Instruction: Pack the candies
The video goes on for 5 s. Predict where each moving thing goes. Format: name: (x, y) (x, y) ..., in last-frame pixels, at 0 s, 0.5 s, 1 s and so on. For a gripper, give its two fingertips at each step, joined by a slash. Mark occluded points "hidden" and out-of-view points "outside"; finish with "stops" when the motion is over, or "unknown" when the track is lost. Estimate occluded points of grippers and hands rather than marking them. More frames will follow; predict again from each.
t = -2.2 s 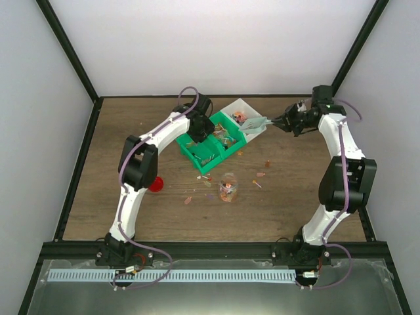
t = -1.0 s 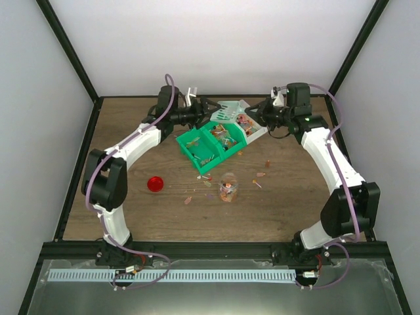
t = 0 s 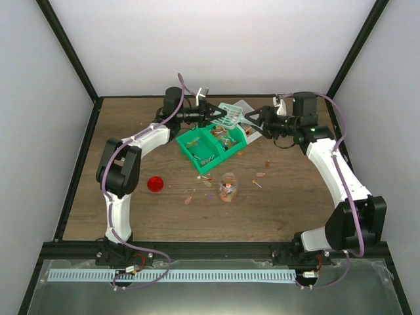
pale blue slotted scoop: (234, 117) (234, 117) (234, 118) (245, 115) (258, 112) (257, 116) (257, 118) (253, 122) (254, 132) (253, 129) (252, 133)
robot's left gripper: (226, 113)/(226, 113) (228, 113)/(228, 113) (229, 115)/(229, 114) (225, 115)/(227, 110) (202, 127)/(214, 120) (193, 134)/(205, 127) (197, 136)/(207, 130) (200, 135)/(205, 131) stops
robot's right gripper: (246, 116)/(252, 124) (245, 119)/(249, 126) (245, 127)/(247, 129) (248, 126)/(249, 127) (268, 112)/(268, 114) (266, 115)/(267, 117) (268, 116)/(268, 118) (261, 119)/(262, 121) (260, 131)/(261, 132) (259, 125)/(260, 126) (256, 129)/(257, 130)

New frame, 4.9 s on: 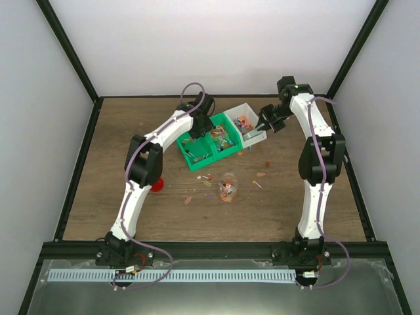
pale blue slotted scoop: (253, 133) (250, 130) (250, 130) (250, 131) (247, 127) (246, 127) (245, 126) (248, 122) (252, 115) (251, 121) (249, 125)
robot's right gripper: (257, 129)/(258, 131) (252, 125)/(253, 127) (252, 129)/(253, 130) (253, 127)/(254, 129) (247, 126)/(248, 128) (247, 129)/(248, 130) (251, 133)/(251, 134) (255, 127)/(255, 129) (262, 123)/(262, 125) (260, 129)/(261, 130) (261, 135)/(261, 136)

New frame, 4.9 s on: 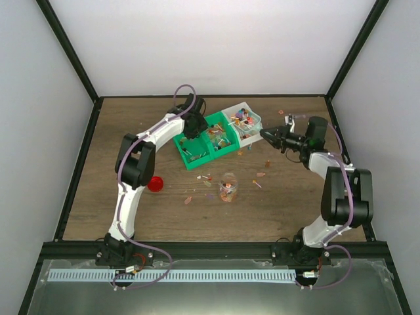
pale blue slotted scoop: (250, 123) (247, 132) (245, 150) (248, 162) (251, 173) (251, 178) stops
robot's left gripper: (197, 133)/(203, 128) (194, 140)/(203, 134) (191, 141)/(203, 133) (186, 140)/(199, 133) (184, 141)/(196, 133) (181, 143)/(193, 135) stops
robot's right gripper: (261, 132)/(261, 133) (261, 143)/(261, 144) (261, 162)/(262, 163) (262, 182)/(262, 183) (265, 185)/(266, 187) (266, 191)/(266, 192) (269, 190)/(270, 191) stops

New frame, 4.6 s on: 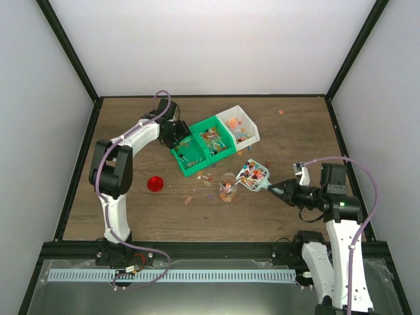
pale blue slotted scoop: (256, 177) (254, 178) (252, 178) (252, 176) (251, 176) (250, 175) (250, 175) (249, 176) (246, 174) (242, 159) (238, 144)
robot's right gripper: (269, 188)/(270, 189) (268, 188)/(269, 189) (265, 188)/(267, 189) (266, 185)/(268, 186) (263, 185)/(265, 186) (262, 184)/(263, 184) (262, 183)/(263, 183) (262, 183)/(263, 183) (257, 182)/(259, 182) (258, 177)/(260, 178) (250, 154)/(252, 155)

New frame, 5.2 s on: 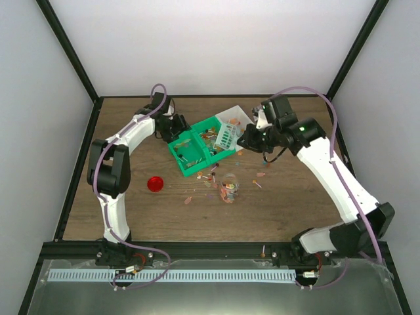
pale blue slotted scoop: (229, 137) (233, 133) (226, 140) (223, 138) (221, 142) (220, 146) (219, 147) (216, 144) (217, 146) stops
robot's left gripper: (179, 137)/(190, 128) (170, 139)/(183, 131) (161, 144)/(174, 137) (164, 158)/(175, 152) (170, 158)/(176, 155) (173, 159)/(177, 156) (174, 160)/(178, 158) stops
robot's right gripper: (239, 142)/(241, 143) (239, 137)/(240, 138) (231, 139)/(232, 141) (228, 137)/(230, 139) (224, 138)/(226, 139) (225, 144)/(226, 145) (220, 146)/(221, 147) (217, 141)/(218, 143) (223, 144)/(224, 146) (217, 139)/(218, 141) (222, 141)/(223, 143)

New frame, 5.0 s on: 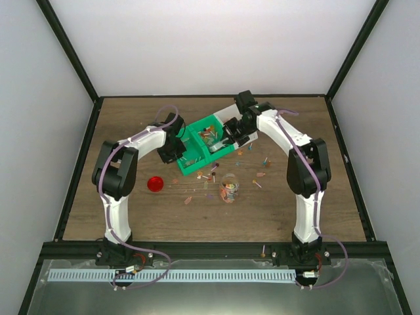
pale blue slotted scoop: (219, 146) (215, 141) (211, 137) (215, 136) (219, 134) (228, 132) (235, 143) (239, 159) (243, 171) (247, 178) (250, 182)
yellow lollipop: (257, 183) (257, 183) (257, 183) (257, 183) (257, 183) (257, 183) (257, 183) (270, 197) hidden (278, 185) (271, 185)
robot's right gripper: (222, 142)/(223, 143) (213, 137)/(214, 138) (214, 140)/(214, 141) (222, 141)/(223, 143) (229, 140)/(230, 141) (240, 141)/(240, 142) (249, 156)/(249, 157) (254, 173)/(255, 174) (257, 185)/(258, 186) (261, 193)/(262, 194) (264, 196)/(265, 196)

